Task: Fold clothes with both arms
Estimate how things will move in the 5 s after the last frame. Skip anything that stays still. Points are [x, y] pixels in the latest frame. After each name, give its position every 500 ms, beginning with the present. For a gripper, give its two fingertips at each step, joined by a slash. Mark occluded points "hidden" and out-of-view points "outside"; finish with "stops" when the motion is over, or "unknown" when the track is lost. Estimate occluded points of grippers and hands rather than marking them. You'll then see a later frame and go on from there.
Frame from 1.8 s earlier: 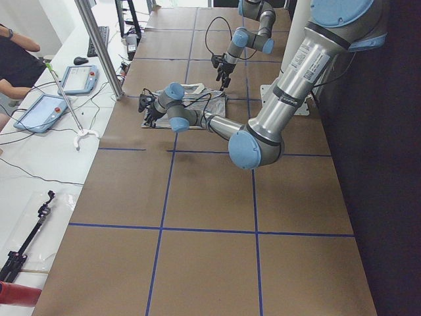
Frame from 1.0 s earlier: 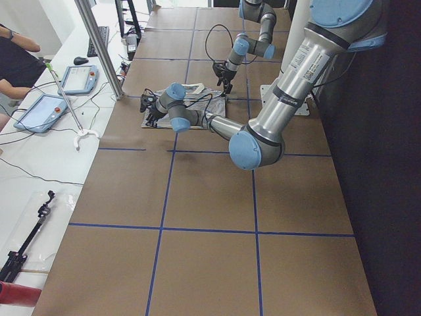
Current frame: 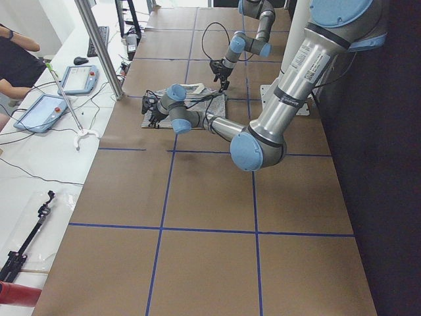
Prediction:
robot's right gripper: [221, 93]/[216, 84] [223, 84]/[218, 75] [220, 89]/[216, 80] [219, 96]/[215, 88] [220, 98]/[217, 91] [217, 95]/[217, 94] [218, 91]/[218, 91] [220, 91]/[219, 88] [215, 89]/[213, 82] [215, 90]/[221, 86] [218, 93]/[225, 90]

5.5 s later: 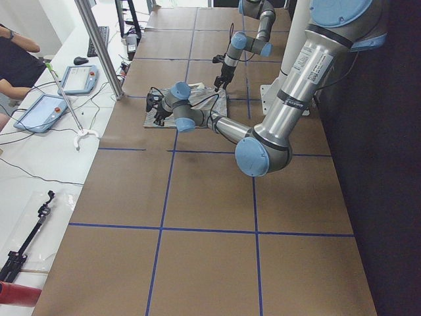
robot's left gripper: [156, 123]/[156, 118] [156, 124]/[156, 118] [156, 123]/[156, 118] [156, 123]/[156, 118] [156, 122]/[156, 117] [167, 112]/[167, 107] [198, 116]/[197, 109] [218, 120]/[216, 114] [225, 123]/[222, 117] [229, 126]/[226, 120] [230, 127]/[227, 121]

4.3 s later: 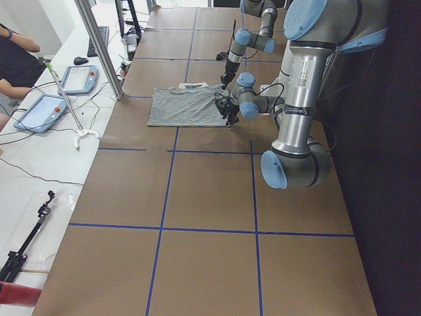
striped shirt: [189, 105] [189, 105] [189, 105] [189, 105] [190, 105] [196, 102] [202, 99] [204, 97] [200, 97] [196, 97] [194, 97]
robot's left gripper: [227, 125]/[224, 119] [230, 126]/[227, 121] [231, 127]/[228, 122] [231, 127]/[228, 123] [230, 126]/[230, 126] [233, 116]/[233, 116] [238, 100]/[237, 100] [236, 91]/[236, 91] [218, 92]/[218, 92] [200, 97]/[200, 97] [185, 106]/[185, 105]
robot's right gripper: [224, 90]/[225, 90] [224, 90]/[225, 90] [224, 90]/[225, 90] [224, 90]/[225, 90] [224, 90]/[225, 90] [225, 85]/[226, 85] [238, 78]/[238, 78] [239, 71]/[239, 71] [218, 66]/[218, 66] [198, 71]/[199, 71] [186, 76]/[187, 76]

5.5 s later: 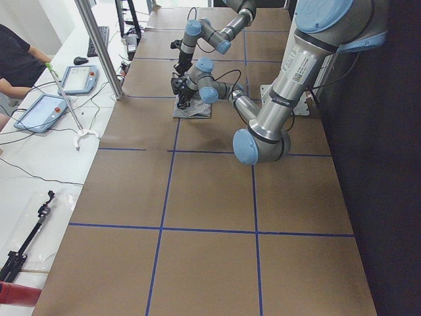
robot's left gripper: [178, 107]/[178, 107] [164, 116]/[164, 114] [159, 115]/[159, 108] [171, 98]/[171, 98] [183, 100]/[183, 99] [172, 103]/[172, 103] [152, 101]/[152, 101] [152, 112]/[152, 112] [143, 131]/[143, 131] [135, 154]/[135, 154] [125, 180]/[125, 179]
robot's right gripper: [181, 79]/[181, 79] [173, 83]/[174, 82] [164, 81]/[173, 78] [158, 68]/[168, 65] [161, 67]/[171, 64] [164, 69]/[174, 67] [166, 71]/[176, 68] [171, 64]/[179, 61] [177, 51]/[184, 49] [185, 26]/[190, 23] [196, 7]/[198, 3]

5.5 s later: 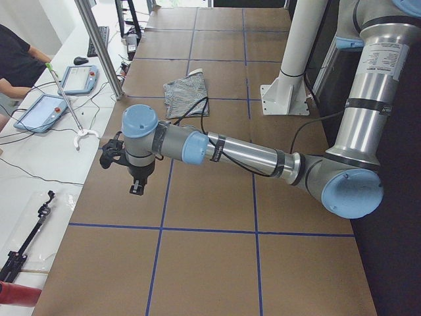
robot's left gripper: [141, 193]/[144, 185] [155, 207]/[162, 184] [173, 213]/[180, 192] [180, 214]/[189, 194] [178, 211]/[188, 191] [176, 209]/[187, 189] [175, 207]/[185, 187] [173, 209]/[183, 189] [178, 214]/[185, 192] stops

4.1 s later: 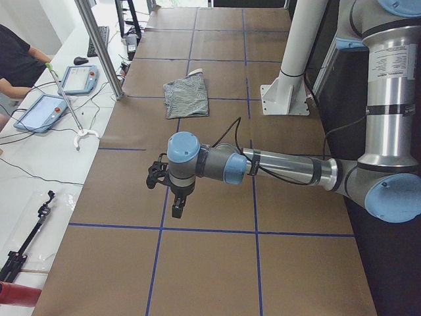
robot's left gripper: [179, 215]/[185, 193] [178, 214]/[185, 192] [178, 212]/[185, 190] [178, 213]/[185, 191] [178, 214]/[185, 192] [186, 217]/[191, 195] [190, 217]/[194, 195] stops

